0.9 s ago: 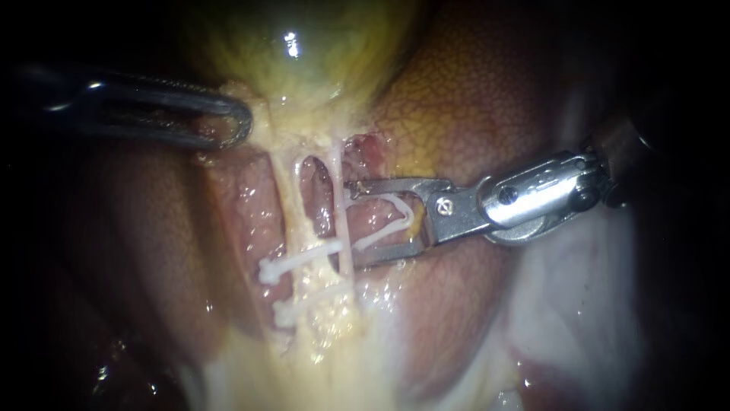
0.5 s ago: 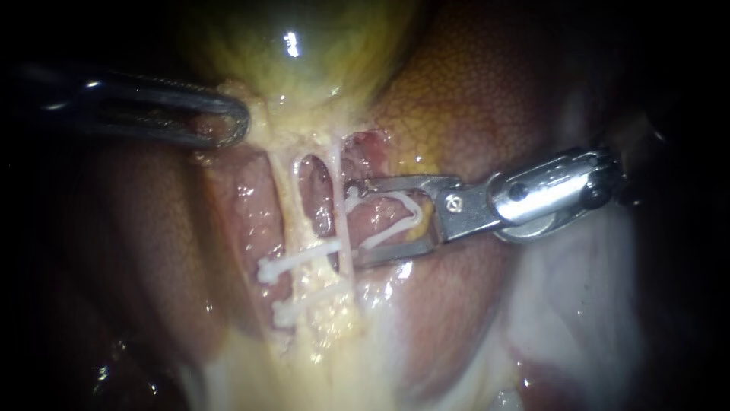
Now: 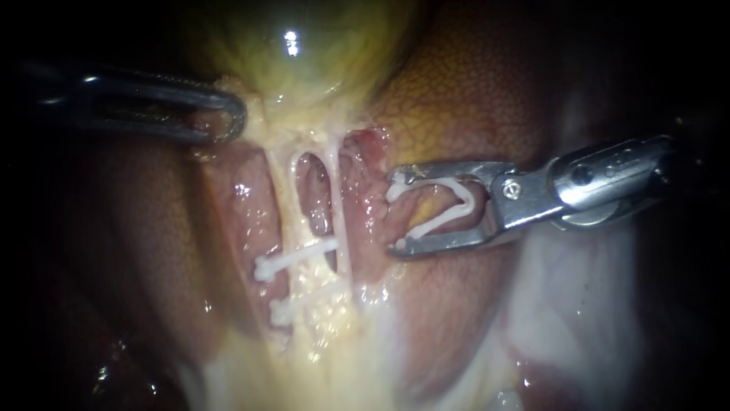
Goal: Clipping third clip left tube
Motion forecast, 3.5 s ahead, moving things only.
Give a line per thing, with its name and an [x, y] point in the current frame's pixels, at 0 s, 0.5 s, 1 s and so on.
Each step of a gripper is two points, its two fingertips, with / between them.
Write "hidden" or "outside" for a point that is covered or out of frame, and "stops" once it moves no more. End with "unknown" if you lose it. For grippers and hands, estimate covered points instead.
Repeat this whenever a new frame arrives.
white surgical clip: [432, 210] [417, 219] [384, 228] [356, 231] [336, 225] [305, 213] [288, 205] [281, 193]
right gripper: [391, 171]/[388, 250] [373, 185]/[374, 268] [341, 199]/[340, 277] [317, 205]/[312, 278] [305, 202]/[294, 267] [261, 192]/[260, 258] [238, 183]/[246, 249] [227, 174]/[236, 226]

